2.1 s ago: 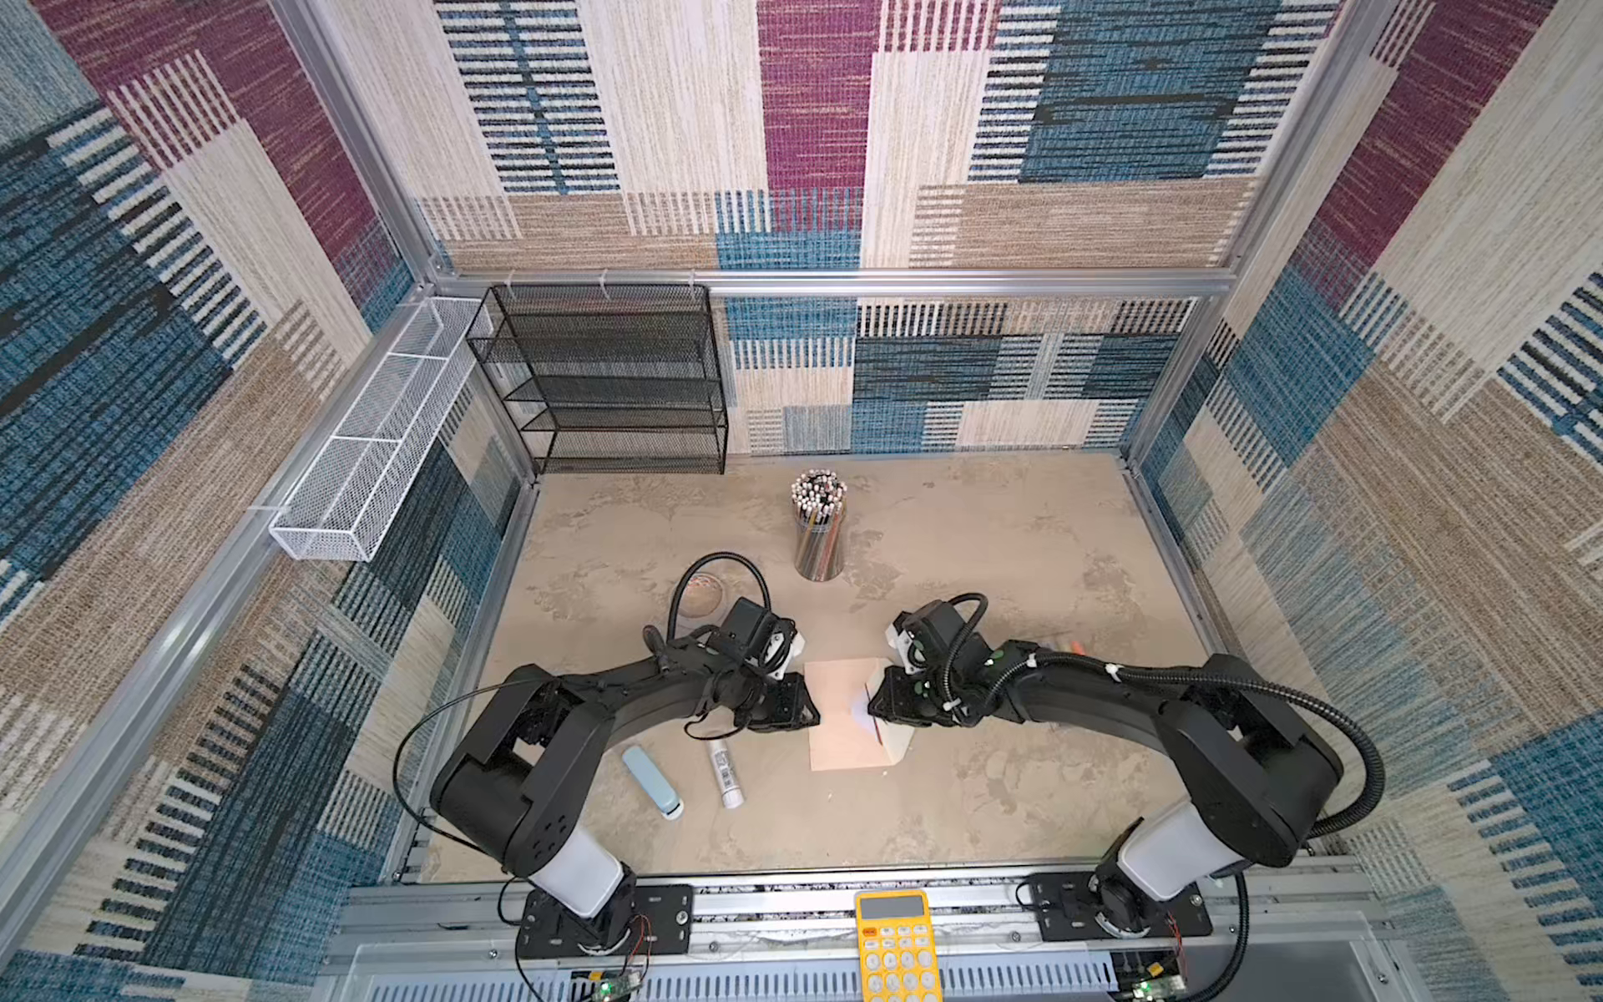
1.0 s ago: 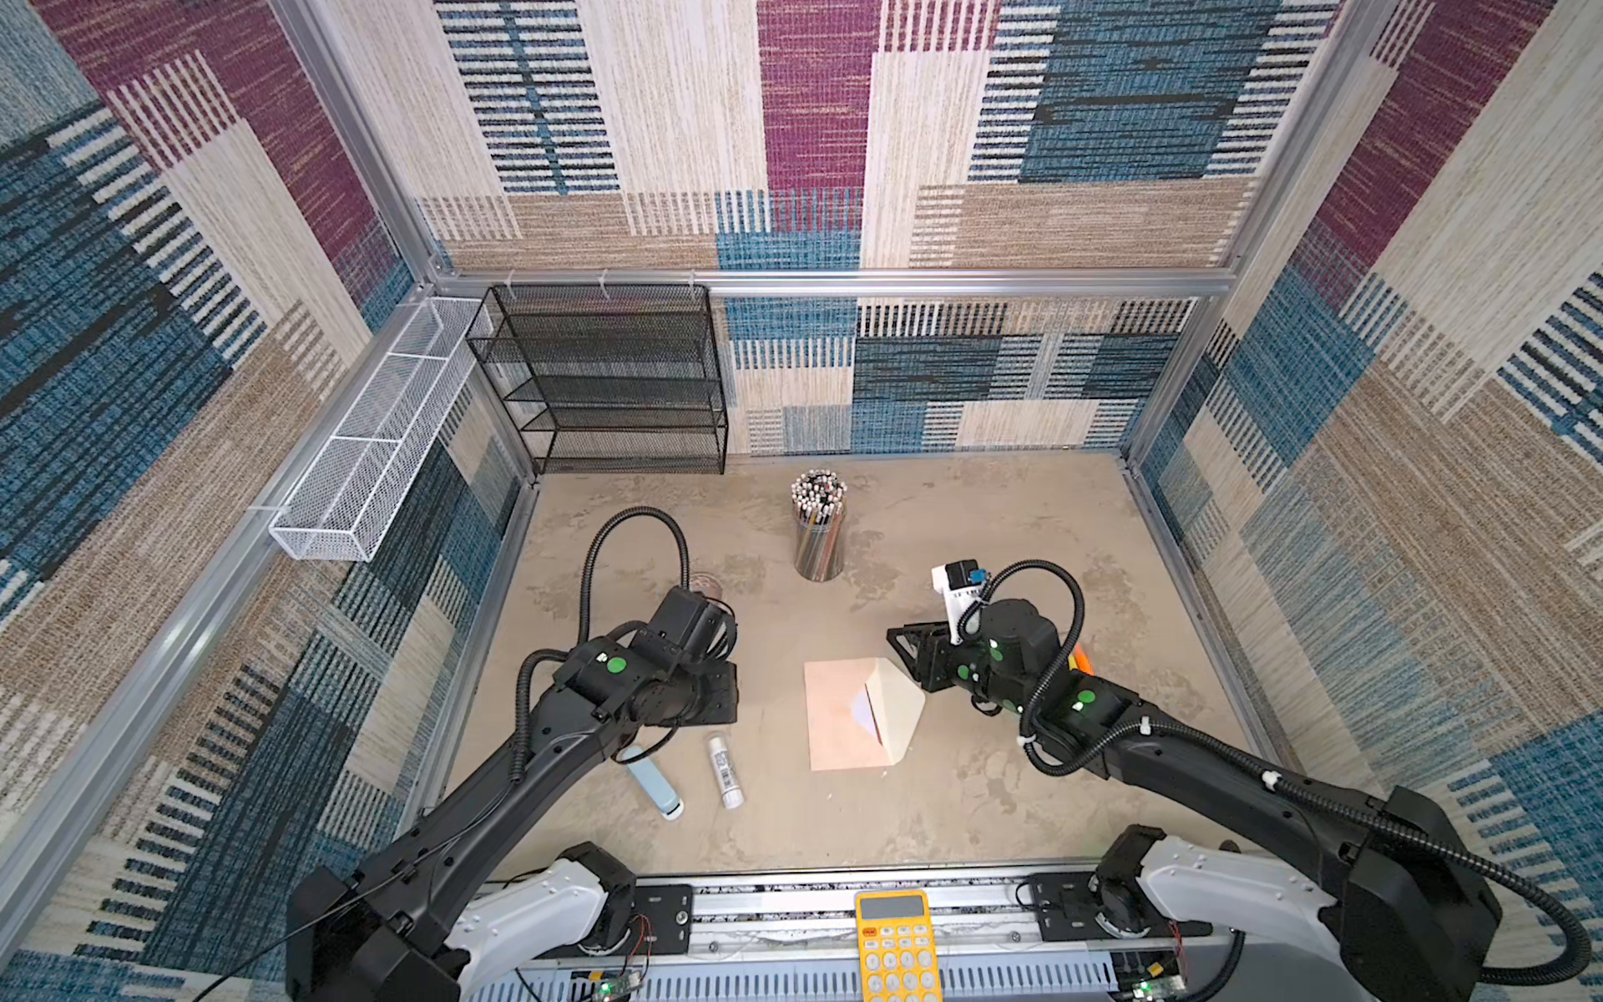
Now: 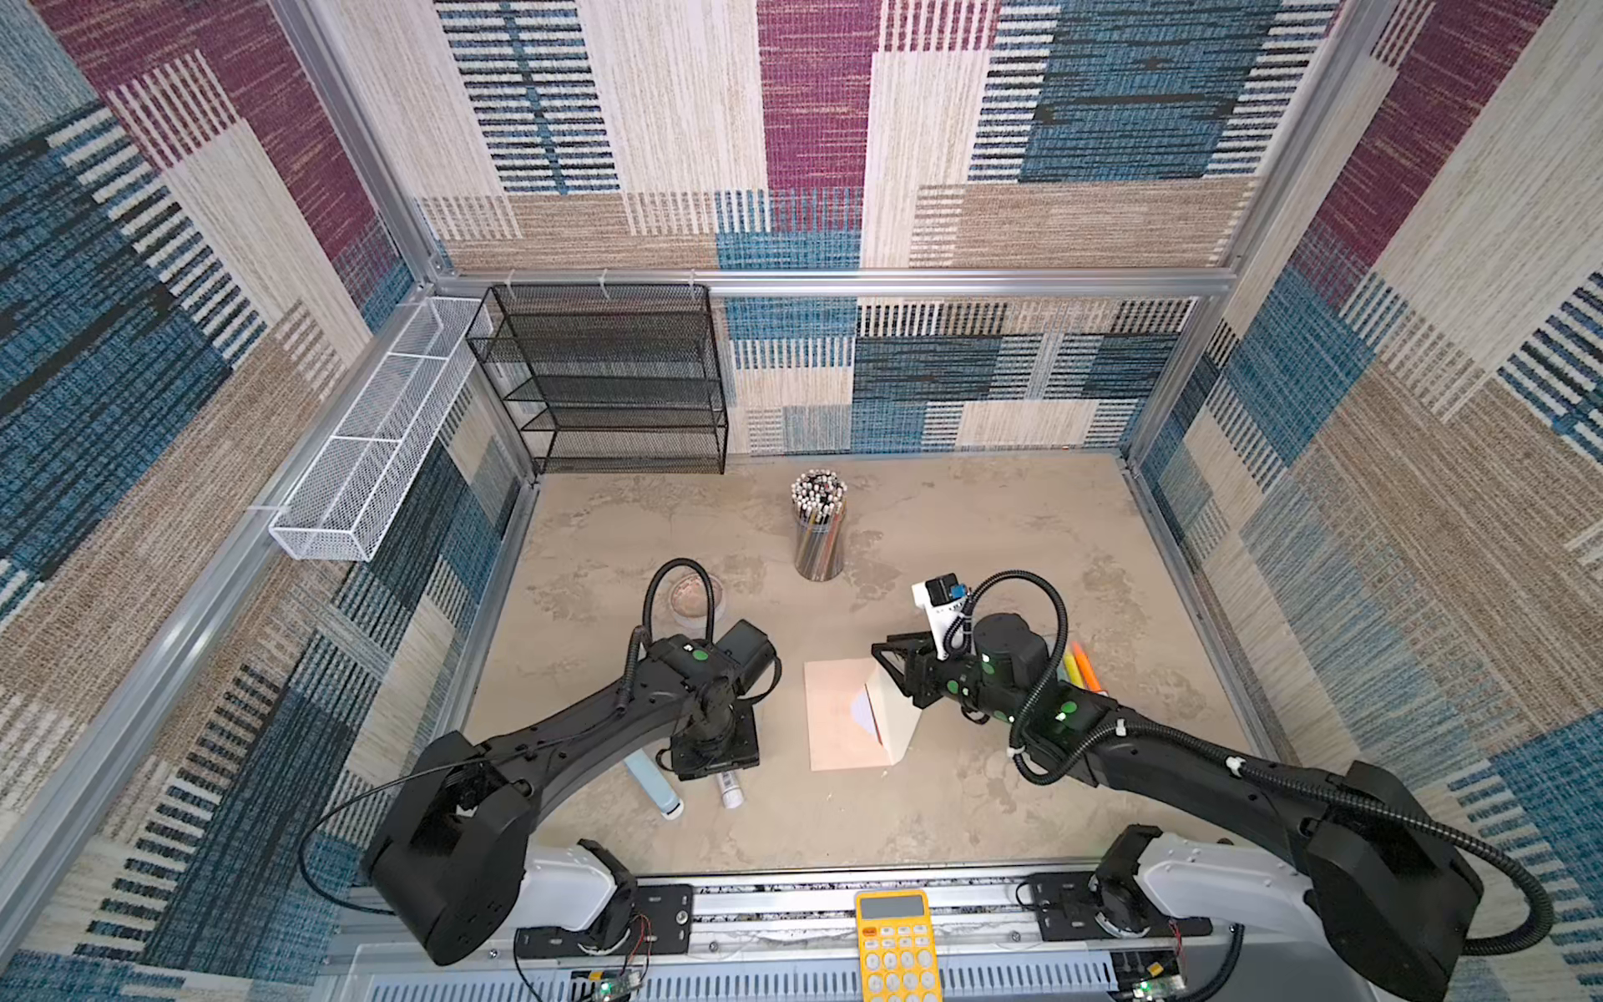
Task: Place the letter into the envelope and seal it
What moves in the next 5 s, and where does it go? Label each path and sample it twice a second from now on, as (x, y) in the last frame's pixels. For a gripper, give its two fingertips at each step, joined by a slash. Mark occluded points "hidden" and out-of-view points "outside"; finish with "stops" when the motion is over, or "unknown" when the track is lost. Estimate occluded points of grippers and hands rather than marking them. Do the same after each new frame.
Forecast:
white glue stick: (724, 772) (724, 772) (724, 772) (731, 759) (772, 695) (836, 623) (851, 611) stops
robot's left gripper: (707, 772)/(745, 764) (709, 777)/(742, 768) (713, 781)/(738, 773) (717, 780)/(735, 775) (772, 680)/(789, 678) (844, 610)/(857, 616) (855, 604)/(867, 612) (856, 605)/(868, 613) (856, 605)/(868, 613) (858, 605)/(870, 613) (853, 623)/(865, 631)
robot's right gripper: (872, 650)/(888, 642) (874, 655)/(890, 647) (875, 656)/(890, 648) (875, 656)/(890, 648) (875, 615)/(893, 606) (862, 550)/(884, 543) (850, 565)/(875, 561) (844, 567)/(864, 564) (844, 569)/(860, 567) (848, 567)/(860, 565) (852, 535)/(865, 532)

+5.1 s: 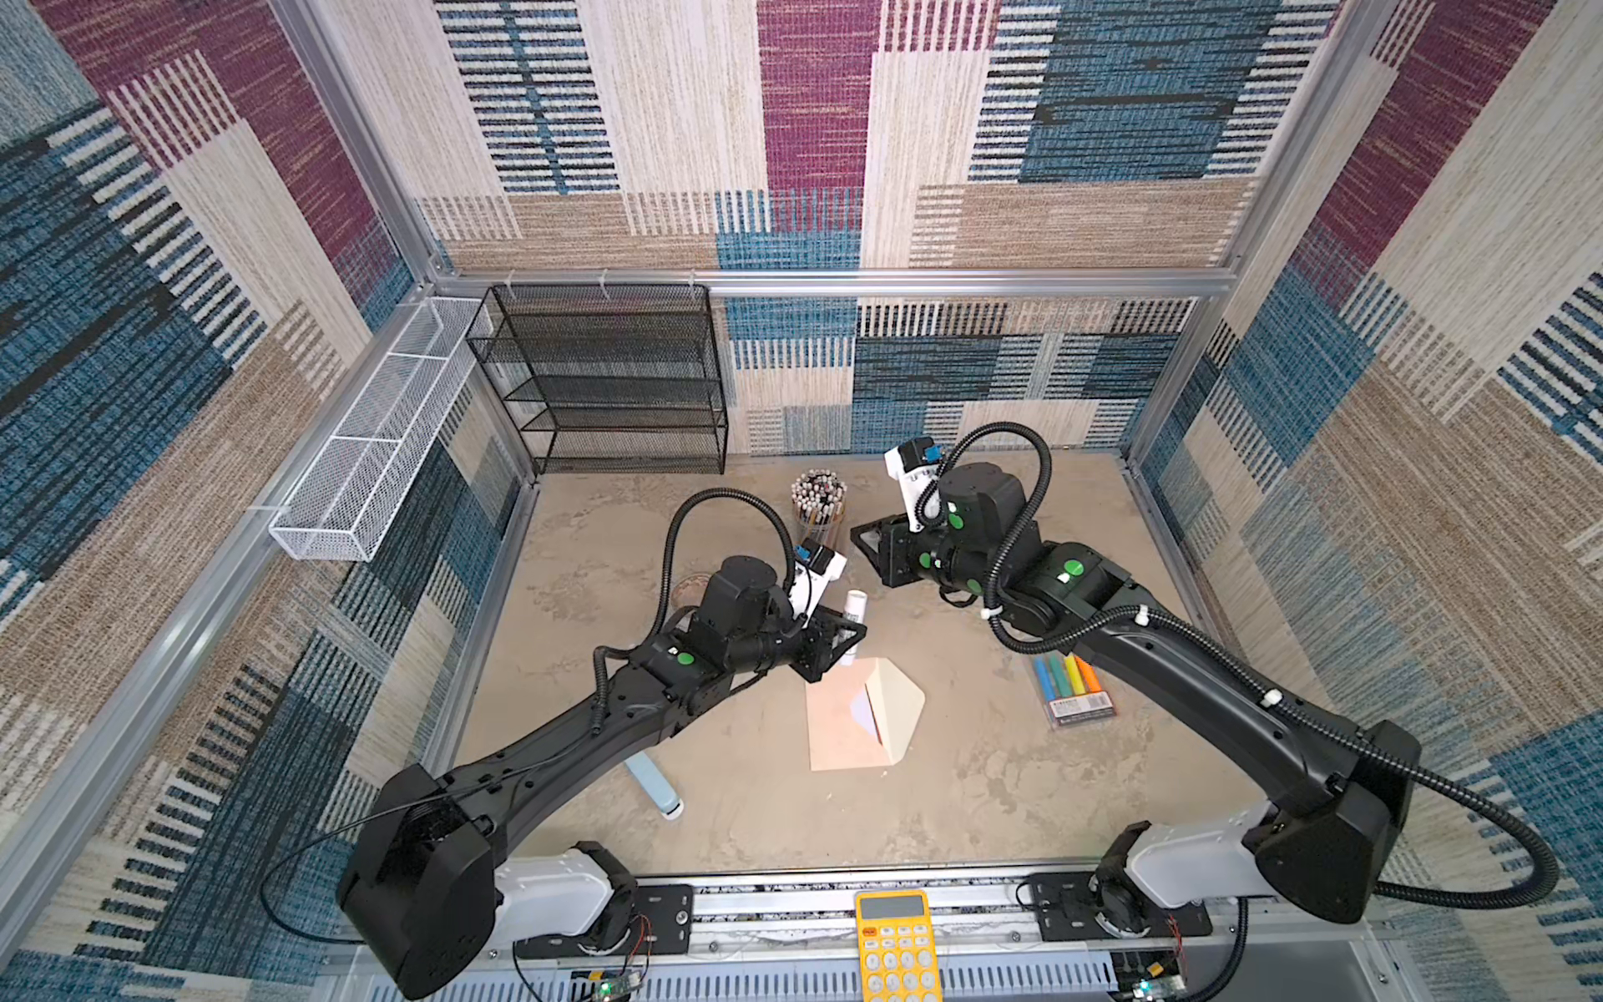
white glue stick: (852, 624) (829, 624) (813, 635) (814, 639) (817, 639) (817, 635) (796, 604) (799, 575) (811, 560) (816, 556) (824, 561)
robot's left gripper: (852, 623)/(864, 632) (831, 618)/(843, 628) (814, 629)/(826, 639) (816, 633)/(828, 643) (817, 633)/(829, 643) (818, 629)/(831, 640) (795, 596)/(810, 604) (795, 571)/(810, 575) (812, 555)/(826, 558) stops
robot's right gripper: (856, 532)/(869, 529) (927, 565)/(941, 566) (918, 583)/(930, 584) (932, 589)/(945, 591) (930, 592)/(945, 595) (928, 589)/(951, 592) (916, 562)/(942, 560) (865, 631)/(888, 610) (837, 632)/(868, 607) (815, 620)/(851, 592) (820, 596)/(850, 574)

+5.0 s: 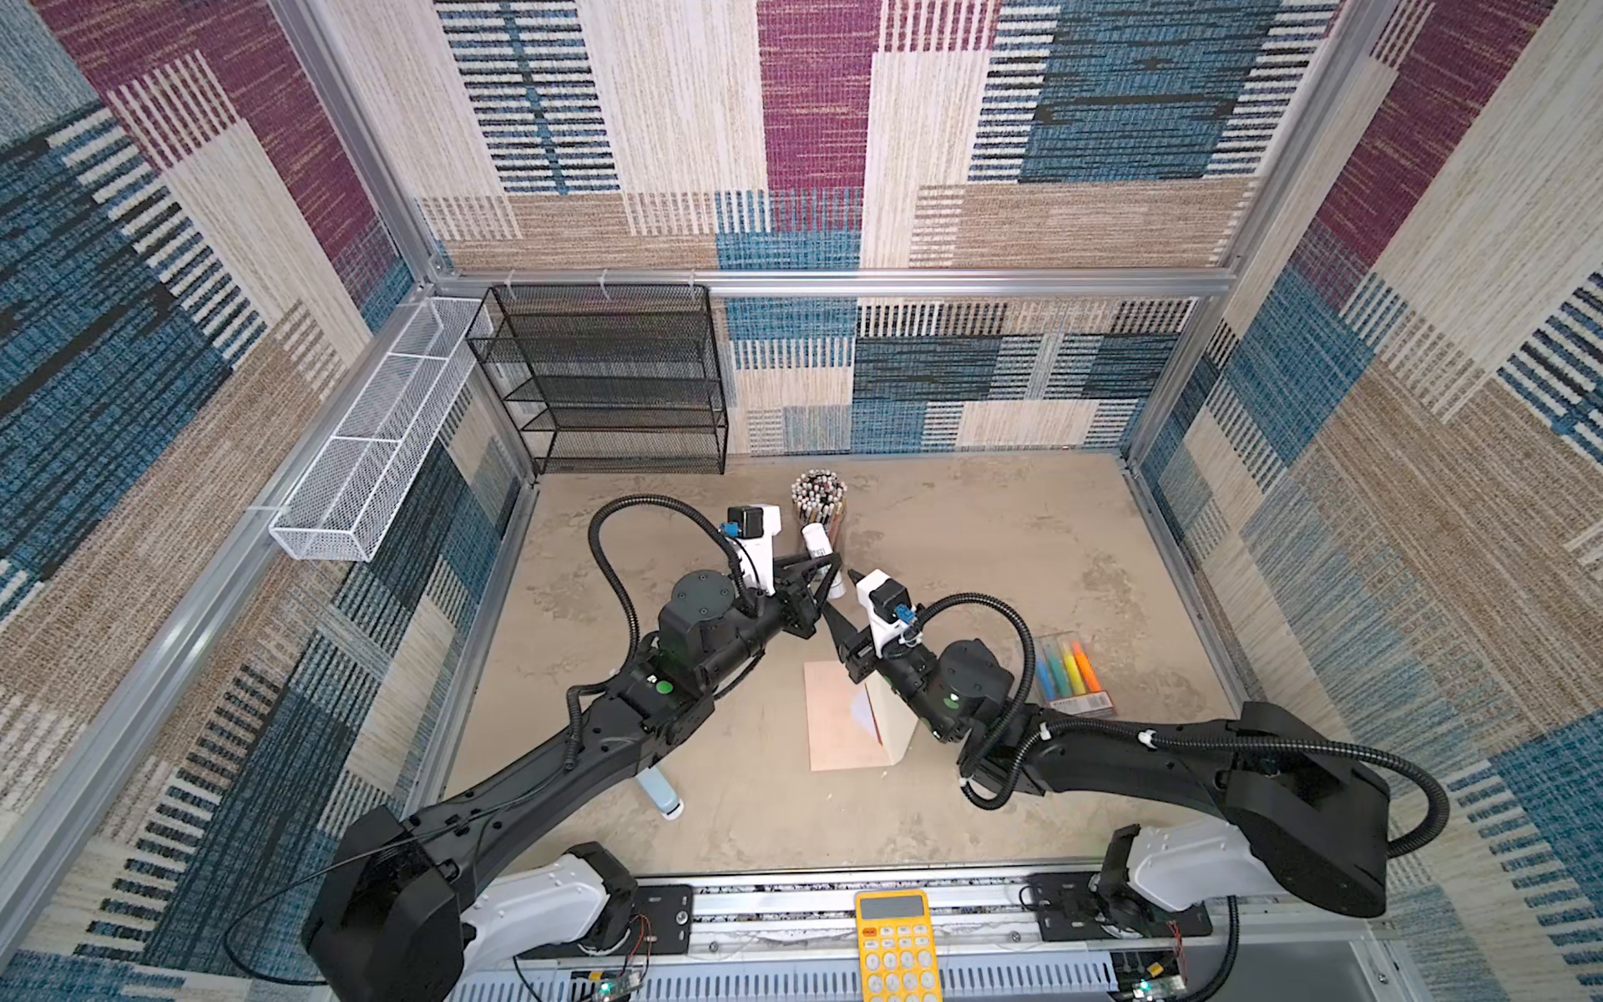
white glue stick: (824, 561) (825, 561) (826, 561) (829, 575) (835, 605) (795, 574) (780, 547) (784, 539) (786, 539) (788, 546) (801, 574)
robot's left gripper: (823, 554)/(837, 557) (824, 554)/(837, 557) (824, 555)/(838, 558) (831, 563)/(843, 569) (848, 608)/(853, 619) (795, 568)/(807, 575) (778, 536)/(792, 540) (785, 532)/(799, 535) (787, 531)/(801, 534) (789, 538)/(803, 541) (812, 573)/(819, 582)
robot's right gripper: (820, 596)/(850, 574) (821, 594)/(839, 581) (823, 593)/(837, 582) (823, 606)/(835, 593) (826, 657)/(831, 641) (832, 645)/(855, 612) (803, 602)/(832, 574) (783, 575)/(811, 553) (788, 564)/(803, 552) (791, 572)/(805, 560) (805, 613)/(812, 596)

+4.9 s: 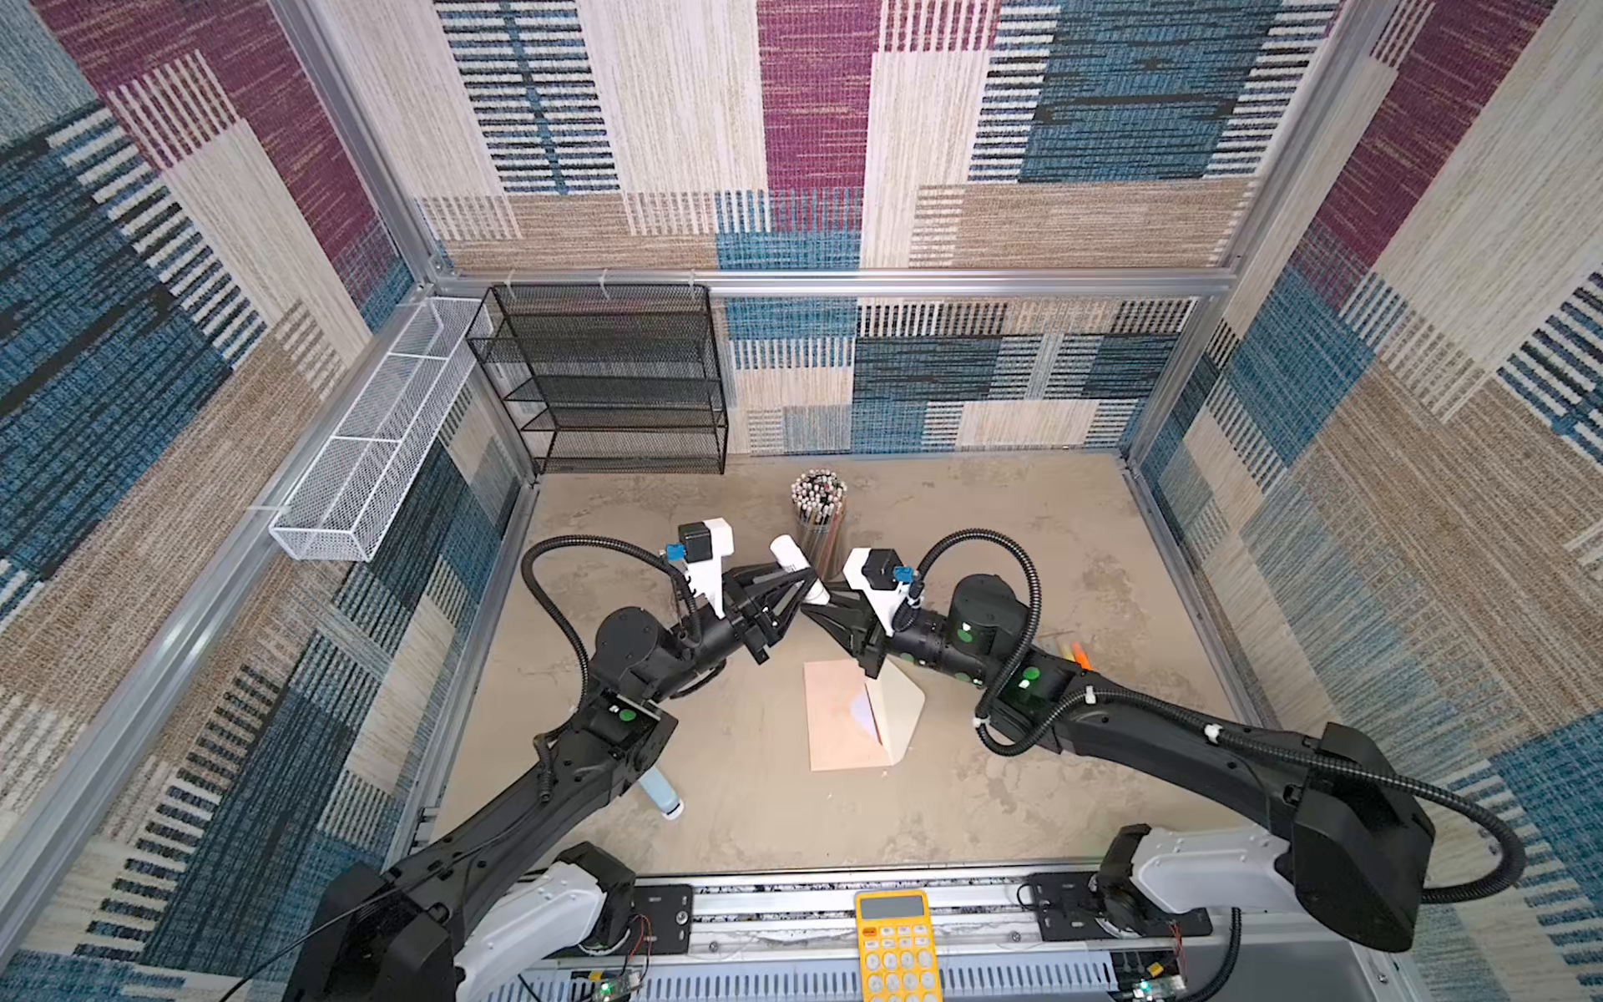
white glue stick: (799, 569) (814, 606) (772, 569) (776, 546) (782, 546) (785, 547) (790, 549) (794, 554) (802, 569) (807, 592) (756, 559)
robot's left gripper: (808, 567)/(816, 576) (822, 603)/(828, 615) (772, 561)/(785, 567) (776, 539)/(790, 543) (783, 538)/(797, 542) (783, 539)/(797, 542) (789, 542)/(803, 546) (793, 543)/(807, 547) (809, 565)/(820, 572) (818, 599)/(827, 609) (758, 552)/(772, 555)
robot's right gripper: (802, 606)/(811, 589) (812, 647)/(818, 616) (815, 634)/(840, 598) (786, 586)/(819, 560) (779, 572)/(803, 554) (787, 570)/(799, 561) (791, 574)/(805, 562) (795, 576)/(808, 564) (802, 601)/(812, 588) (805, 640)/(815, 612) (791, 630)/(818, 595)

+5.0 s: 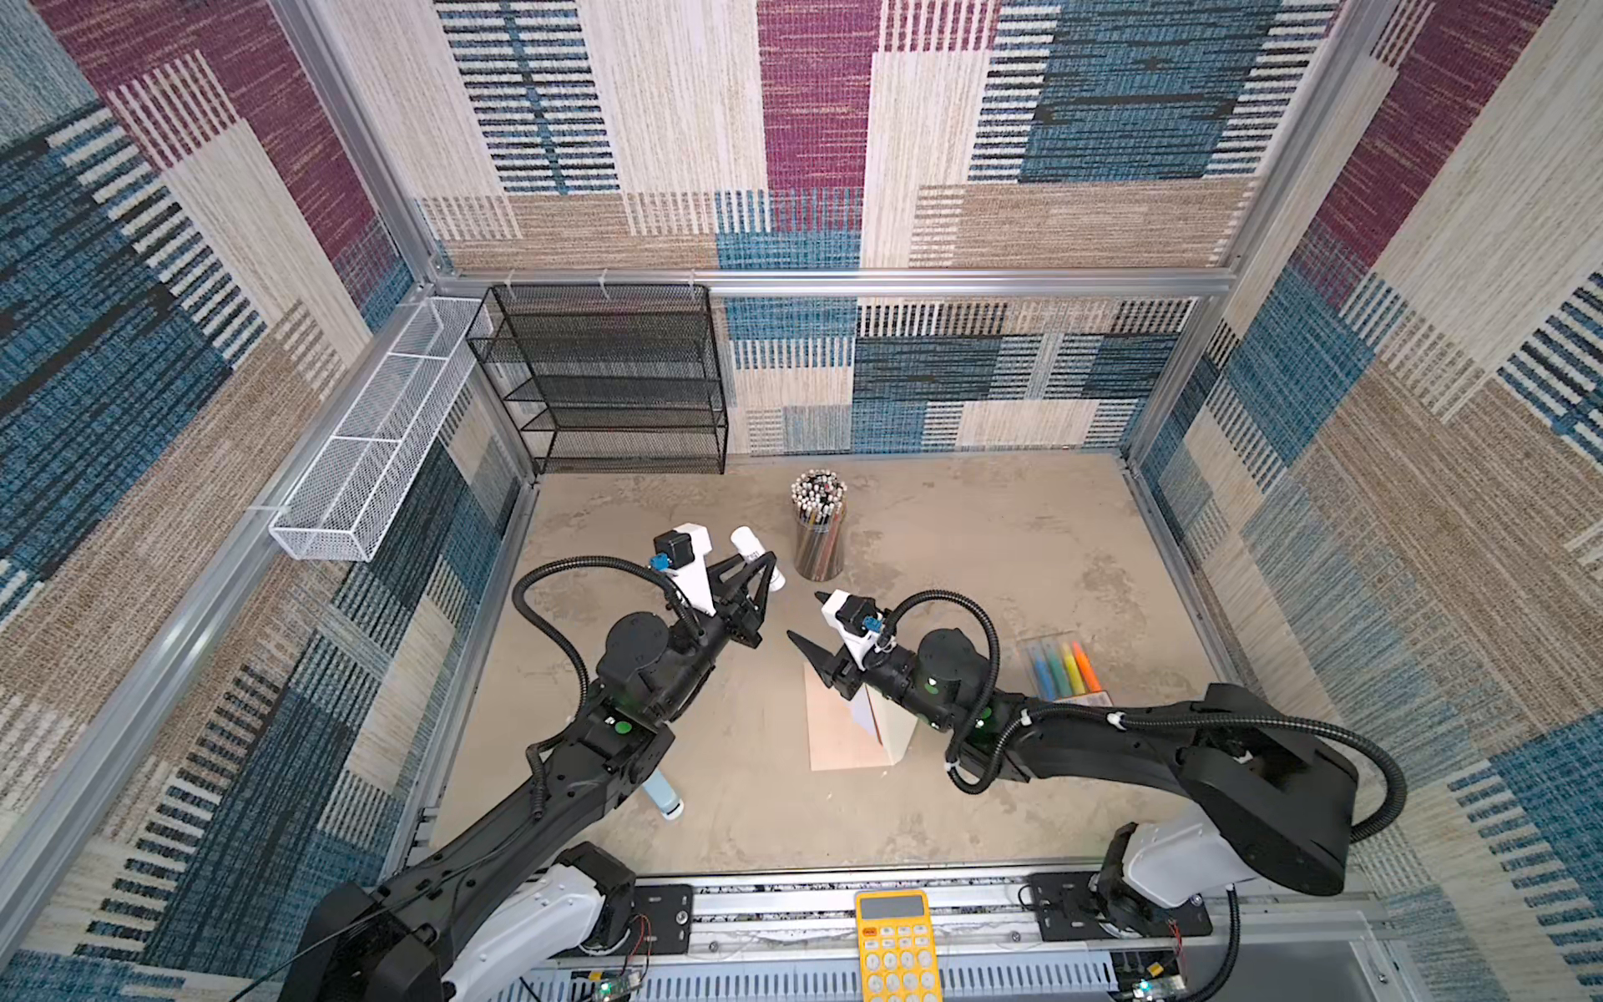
white glue stick: (756, 559) (756, 551) (761, 551) (768, 553) (782, 562) (799, 589) (777, 571) (760, 545) stops
robot's left gripper: (758, 552)/(772, 555) (756, 544)/(771, 546) (760, 546)/(774, 547) (763, 546)/(777, 547) (784, 556)/(795, 561) (815, 591)/(819, 603) (774, 558)/(785, 565) (761, 534)/(774, 536) stops
robot's right gripper: (791, 630)/(818, 595) (767, 589)/(800, 560) (767, 577)/(787, 561) (769, 576)/(784, 564) (784, 596)/(796, 581) (805, 637)/(811, 619) (801, 661)/(819, 620) (771, 591)/(803, 562) (767, 570)/(795, 548) stops

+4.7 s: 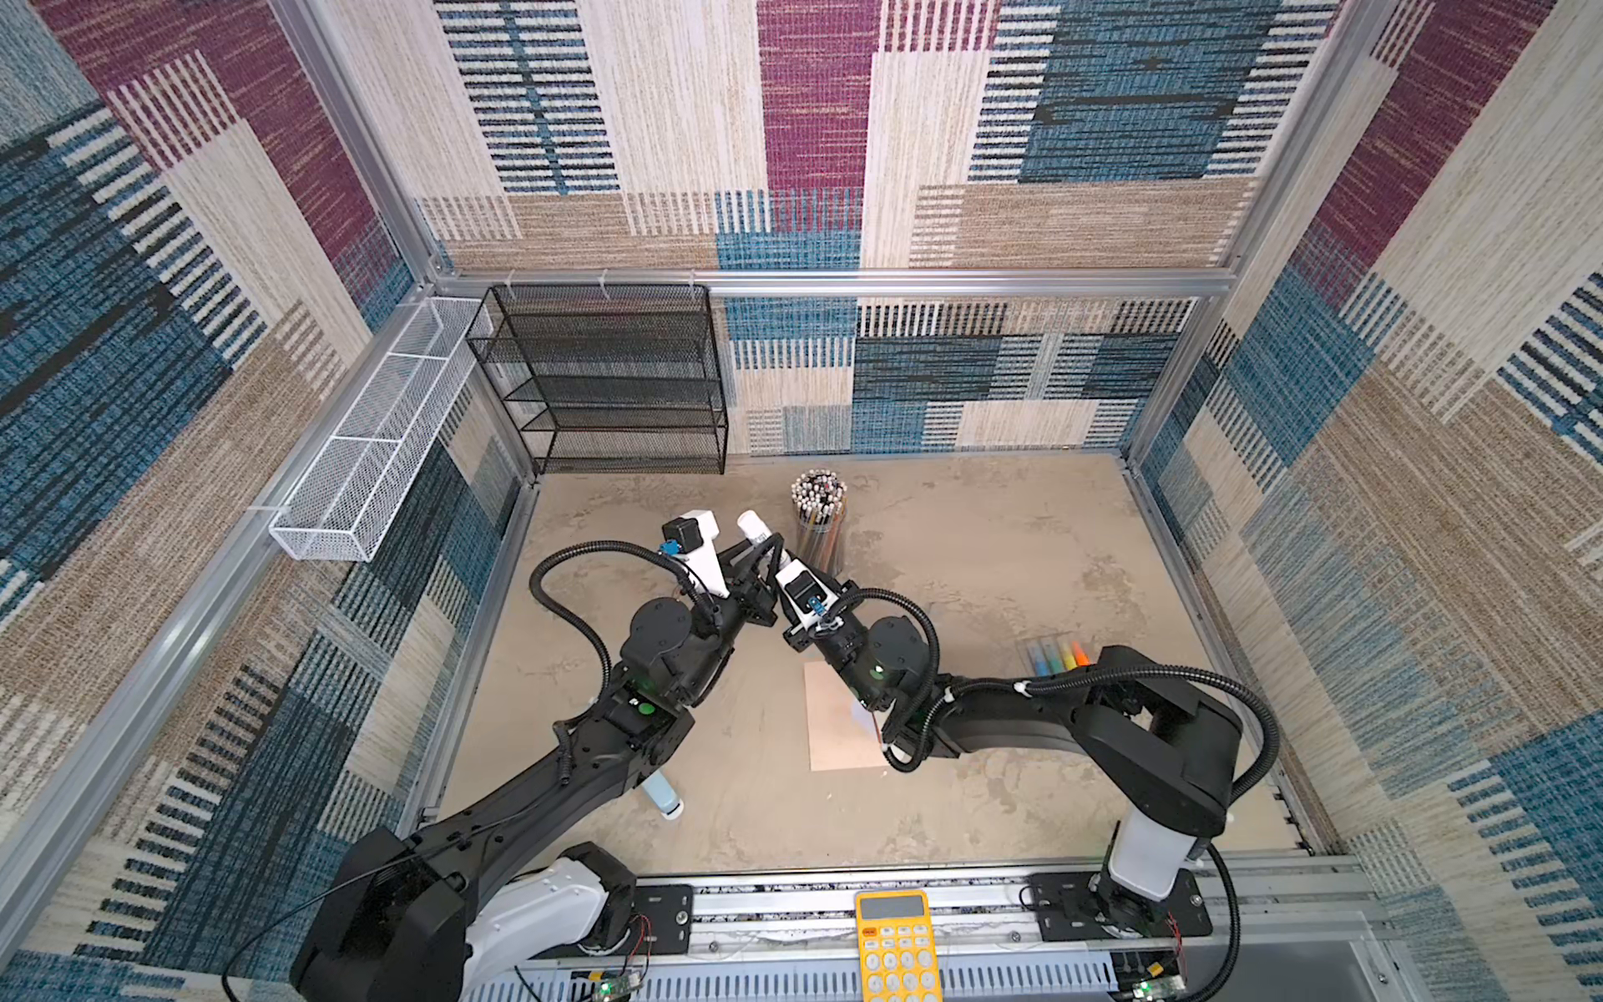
white glue stick: (766, 544) (771, 546) (781, 574) (792, 604) (774, 583) (756, 562) (751, 554) (754, 556) (769, 561) (783, 559) (804, 554)
robot's left gripper: (765, 536)/(779, 537) (773, 537)/(786, 540) (801, 582)/(807, 593) (798, 595)/(805, 605) (745, 554)/(759, 556) (747, 549)/(761, 550) (752, 549)/(766, 550) (755, 550)/(769, 550) (770, 555)/(782, 557) (783, 553)/(791, 552) (811, 548)/(815, 544)
robot's right gripper: (771, 565)/(786, 554) (777, 571)/(791, 559) (796, 626)/(803, 609) (800, 657)/(810, 618) (795, 637)/(819, 603) (767, 598)/(795, 569) (761, 589)/(784, 566) (764, 582)/(777, 569) (776, 596)/(791, 578) (801, 637)/(830, 592) (810, 614)/(844, 575)

